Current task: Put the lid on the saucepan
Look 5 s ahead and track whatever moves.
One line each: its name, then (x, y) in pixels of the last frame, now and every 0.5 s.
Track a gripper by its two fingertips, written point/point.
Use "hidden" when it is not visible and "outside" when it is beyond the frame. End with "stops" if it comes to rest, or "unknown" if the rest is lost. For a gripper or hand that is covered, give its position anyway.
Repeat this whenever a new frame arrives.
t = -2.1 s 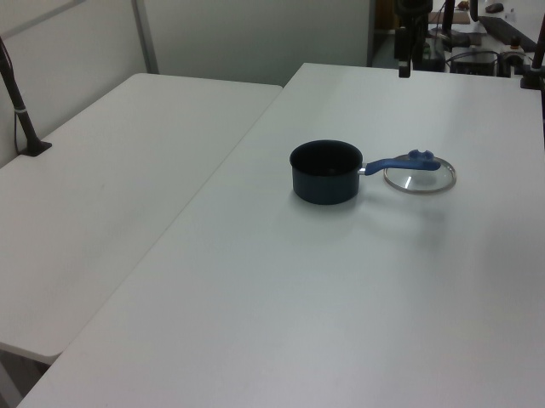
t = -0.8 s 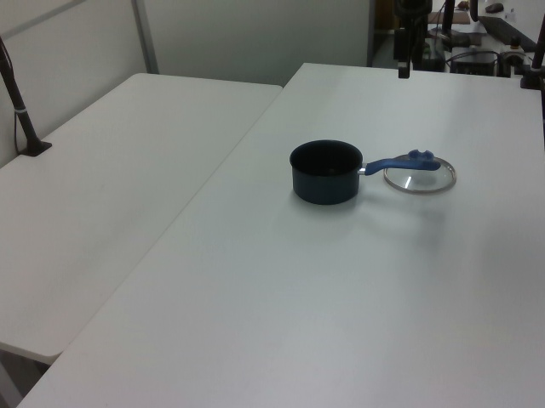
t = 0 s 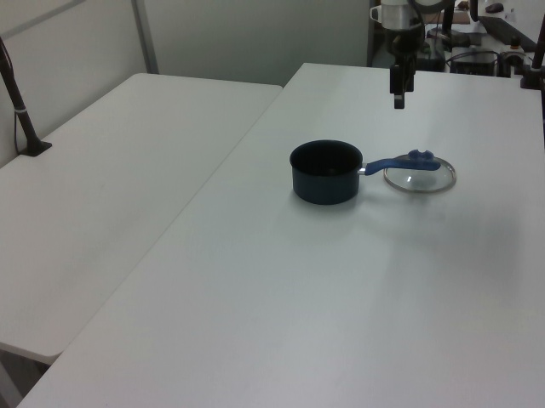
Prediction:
glass lid with blue knob: (420, 173) (420, 173) (420, 173) (420, 173) (420, 172) (420, 171) (422, 171) (420, 159) (414, 140) (404, 129) (393, 125)
gripper: (408, 93)/(400, 109) (416, 108)/(415, 123) (418, 133)/(418, 149) (419, 145)/(423, 160) (417, 152)/(421, 166) (417, 154)/(421, 166) (417, 154)/(420, 165) (418, 146)/(421, 156) (411, 123)/(412, 134) (402, 112)/(400, 122) (399, 103)/(394, 112)

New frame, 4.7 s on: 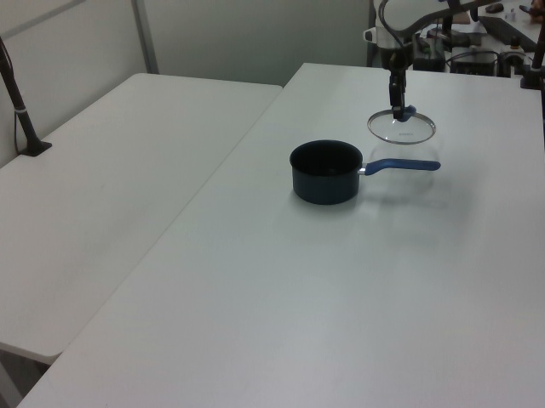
glass lid with blue knob: (401, 126) (390, 125) (377, 127) (360, 132) (347, 137) (337, 143) (331, 150) (329, 152) (325, 151) (324, 154) (325, 157)
gripper: (401, 110)/(399, 119) (396, 101)/(390, 110) (380, 111)/(370, 120) (365, 114)/(352, 123) (355, 119)/(340, 127) (343, 125)/(327, 131) (338, 133)/(322, 140) (337, 135)/(320, 141) (332, 135)/(316, 141) (330, 137)/(313, 143) (331, 140)/(315, 146)

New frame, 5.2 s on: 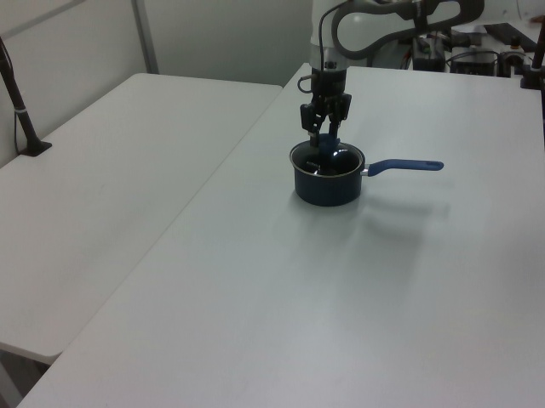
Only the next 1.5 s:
gripper: (332, 141)/(315, 147) (332, 141)/(316, 148) (336, 139)/(318, 149) (345, 137)/(321, 151)

